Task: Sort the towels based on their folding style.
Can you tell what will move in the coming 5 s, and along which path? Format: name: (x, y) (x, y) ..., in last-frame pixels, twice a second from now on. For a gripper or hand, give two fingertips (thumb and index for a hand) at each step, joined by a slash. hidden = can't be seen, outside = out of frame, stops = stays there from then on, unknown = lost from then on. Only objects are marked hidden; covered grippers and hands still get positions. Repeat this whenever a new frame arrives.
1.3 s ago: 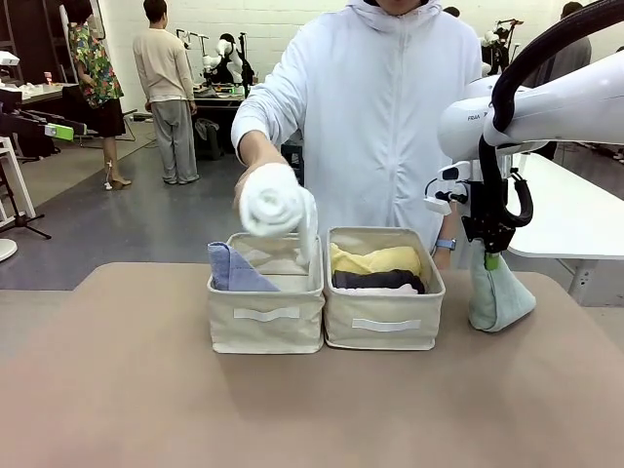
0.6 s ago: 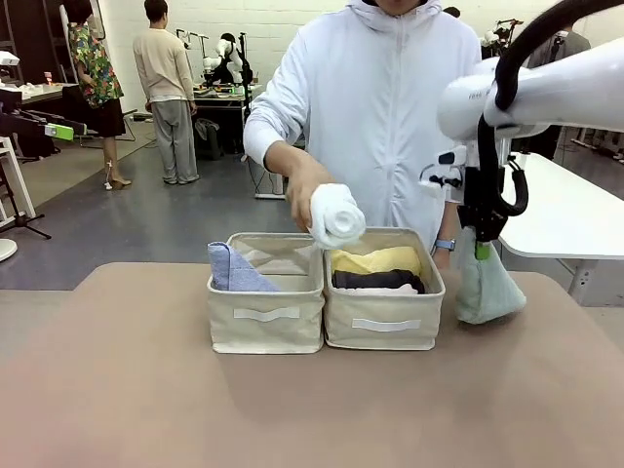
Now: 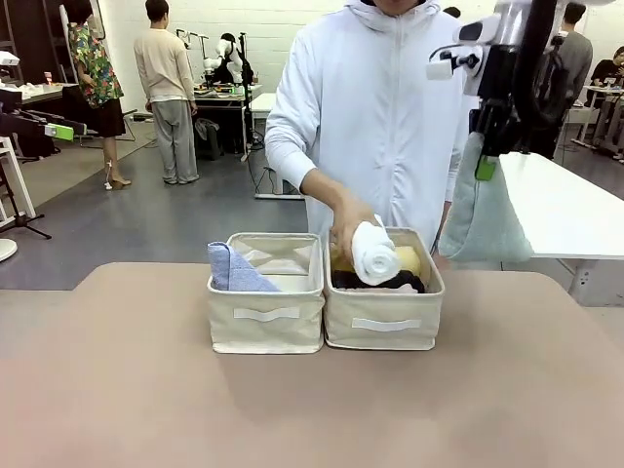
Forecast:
green triangle-folded towel: (483, 212) (485, 209) (488, 207) (490, 208) (436, 203) (383, 198) (329, 193) (306, 196) (279, 204) (271, 209) (269, 213)
hand on the left: (376, 226)/(350, 263) (380, 219)/(362, 247) (384, 212)/(373, 231) (374, 200)/(369, 208) outside outside outside outside outside outside outside
robot's right gripper: (477, 177)/(481, 180) (478, 175)/(482, 178) (479, 173)/(483, 175) (490, 168)/(494, 171) (475, 165)/(478, 169) (335, 151)/(334, 153) (321, 150)/(319, 151) (305, 147)/(302, 148) (272, 164)/(268, 166) (259, 168)/(256, 172) (260, 173)/(256, 176)

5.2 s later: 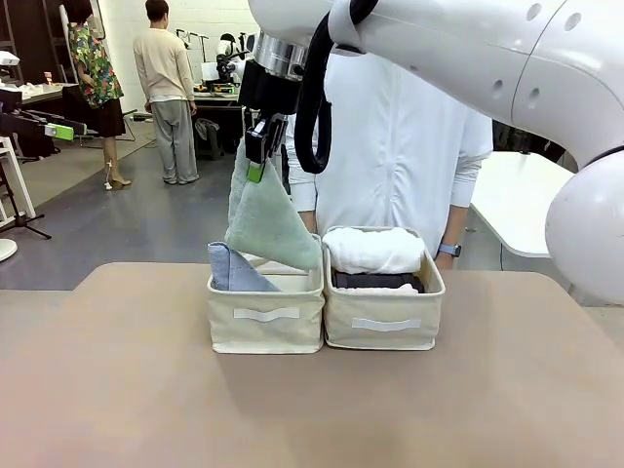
green triangle-folded towel: (266, 218) (267, 219) (267, 219) (269, 239) (271, 253) (273, 262) (273, 266) (273, 266) (273, 268) stops
robot's right gripper: (257, 176)/(254, 179) (262, 156)/(257, 159) (261, 177)/(257, 179) (261, 194)/(257, 197) (266, 216)/(262, 219) (266, 232)/(262, 234) (266, 246)/(262, 248) (266, 245)/(262, 248) (265, 248)/(262, 250) (263, 256)/(260, 258) (265, 263)/(261, 266)

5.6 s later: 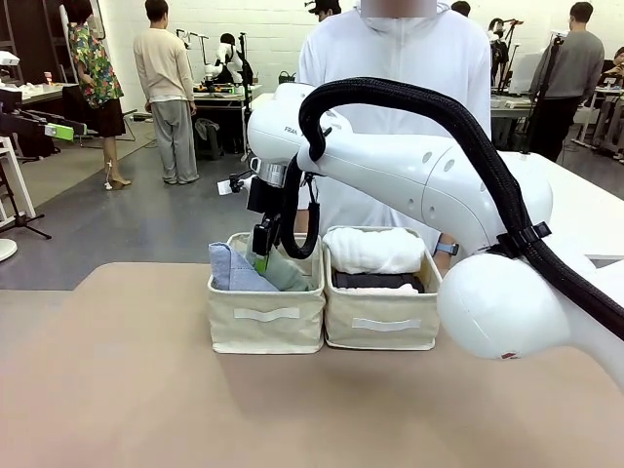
green triangle-folded towel: (273, 273) (273, 273) (273, 273) (269, 269) (265, 266) stops
robot's right gripper: (273, 257)/(258, 269) (274, 257)/(259, 270) (274, 258)/(259, 271) (284, 247)/(267, 258) (324, 217)/(305, 220) (367, 186)/(349, 185) (361, 191)/(344, 191) (424, 163)/(399, 161) (494, 205)/(467, 196) (479, 186)/(453, 178) (562, 149)/(566, 167)

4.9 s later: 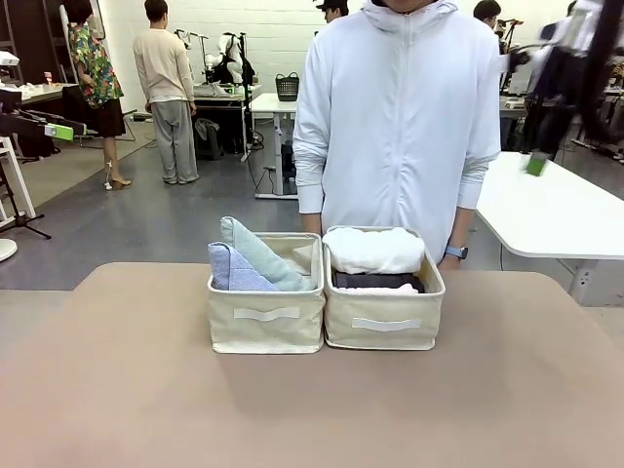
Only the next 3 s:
robot's right gripper: (541, 161)/(537, 174) (587, 140)/(595, 161) (596, 132)/outside outside outside outside outside

